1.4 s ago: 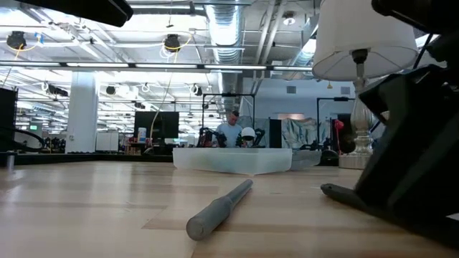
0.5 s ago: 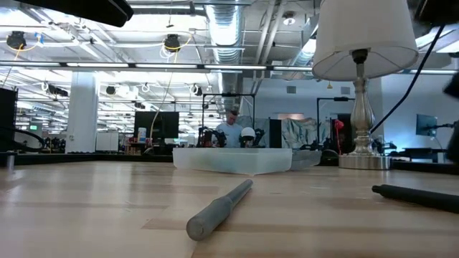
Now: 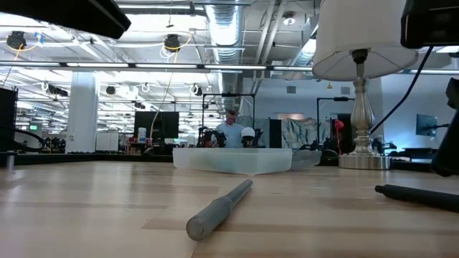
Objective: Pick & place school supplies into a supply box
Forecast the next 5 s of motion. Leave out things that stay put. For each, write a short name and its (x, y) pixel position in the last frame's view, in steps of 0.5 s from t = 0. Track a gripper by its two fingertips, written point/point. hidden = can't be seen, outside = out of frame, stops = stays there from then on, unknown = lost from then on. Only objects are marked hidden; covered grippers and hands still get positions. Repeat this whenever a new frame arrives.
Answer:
black pen: (430, 199) (429, 199) (428, 200) (427, 201) (427, 201) (427, 200) (427, 199) (428, 199) (430, 200) (428, 195) (393, 158)
robot's left gripper: (128, 25)/(121, 32) (132, 32)/(126, 40) stops
robot's right gripper: (445, 167)/(441, 173) (442, 196)/(438, 196) outside/(458, 218) outside outside outside outside outside outside outside (402, 174)/(400, 173)

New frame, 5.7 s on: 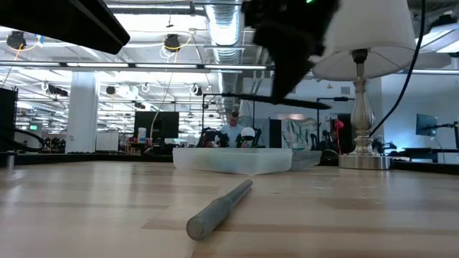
black pen: (277, 101) (243, 115) hidden hidden hidden hidden hidden hidden hidden hidden hidden
gray pen: (220, 209) (220, 209) (220, 209) (220, 209) (221, 209) (220, 209) (219, 209) (188, 208) (140, 208) (90, 213) (68, 205)
robot's left gripper: (127, 40)/(119, 47) (124, 44)/(116, 51) (124, 46)/(116, 54) (124, 46)/(116, 54) (190, 50)/(187, 56) (259, 88)/(260, 96) (286, 137)/(283, 144) (246, 197)/(235, 208) (209, 200)/(193, 209) (144, 216)/(108, 223) (67, 236)/(10, 250)
robot's right gripper: (277, 103)/(277, 103) (238, 116)/(239, 116) (235, 120)/(240, 120) (234, 107)/(236, 108) (345, 73)/(341, 71) outside outside outside outside outside outside

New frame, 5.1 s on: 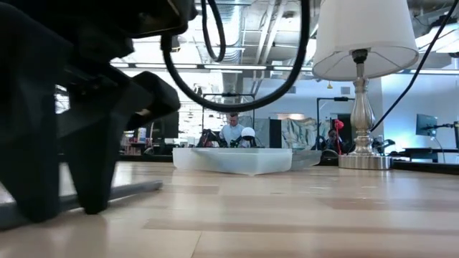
gray pen: (65, 203) (59, 199) (54, 195) (49, 191) (49, 190) (49, 189) (47, 187) (46, 186) (45, 184) (40, 182) (34, 180)
robot's left gripper: (49, 240)/outside (3, 185)/outside outside outside outside outside outside outside (30, 153)/(9, 154) (29, 180)/(6, 188) (26, 164)/(14, 172)
robot's right gripper: outside outside outside outside outside outside outside (446, 29)/(427, 29) (440, 31)/(422, 30) stops

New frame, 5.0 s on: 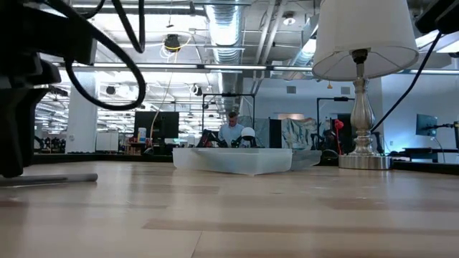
gray pen: (34, 180) (33, 180) (32, 179) (24, 175) (16, 171) (13, 170) (13, 170) (13, 170) (14, 169) (19, 170) (40, 173)
robot's left gripper: (26, 164)/(14, 172) (13, 170)/outside outside outside outside (14, 109)/outside (10, 125)/outside (2, 152)/outside outside outside (19, 181)/(15, 181)
robot's right gripper: (441, 30)/(423, 30) (442, 29)/(423, 29) (444, 27)/(425, 28) (444, 27)/(424, 28) (451, 28)/(429, 29) (433, 41)/(416, 40) (434, 41)/(417, 40) (416, 46)/(402, 44) (392, 60)/(382, 57) (396, 59)/(386, 56) (397, 59)/(386, 56)

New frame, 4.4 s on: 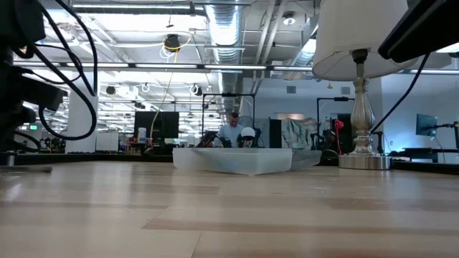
gray pen: (14, 169) (36, 172) (66, 171) (108, 165) (154, 142) (212, 110) hidden hidden hidden hidden hidden
robot's left gripper: outside (5, 180)/(2, 180) (62, 188)/(59, 188) (109, 175)/(105, 176) (160, 135)/(158, 136) (213, 109)/(212, 111) (221, 117)/(221, 119) (226, 111)/(225, 115) (221, 121)/(220, 124) (236, 145)/(237, 148) (235, 162)/(235, 165)
robot's right gripper: (393, 60)/(383, 57) (397, 59)/(386, 56) (397, 59)/(386, 56) (397, 59)/(386, 56) (397, 59)/(386, 56) (397, 59)/(386, 56) (397, 59)/(386, 56) (394, 83)/(385, 77) (393, 87)/(384, 81) (388, 88)/(379, 82) (389, 90)/(381, 84)

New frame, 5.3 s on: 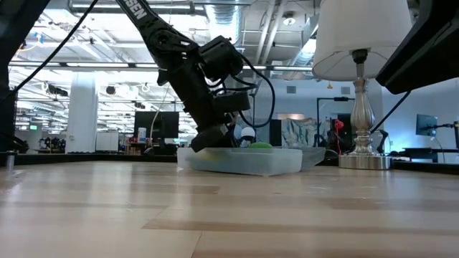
translucent plastic supply box: (249, 161) (247, 162) (244, 165) (220, 168) (209, 168) stops
green-handled scissors: (258, 150) (255, 148) (244, 144) (214, 142) (199, 149) stops
robot's left gripper: (234, 167)/(233, 170) (224, 178)/(221, 181) (214, 187)/(207, 192) (196, 179)/(187, 185) (216, 132)/(208, 136) (165, 69)/(153, 69) (87, 97)/(69, 98) (79, 152)/(68, 155) (76, 157)/(68, 159) (66, 159)/(58, 161) (92, 157)/(90, 159)
robot's right gripper: (390, 90)/(381, 84) (389, 90)/(380, 84) (388, 90)/(379, 84) (382, 92)/(374, 85) (385, 95)/(376, 88) (356, 115)/(356, 108) (335, 100)/(340, 92) (320, 97)/(322, 90) (299, 113)/(296, 108) (304, 150)/(301, 146) (309, 162)/(305, 159)

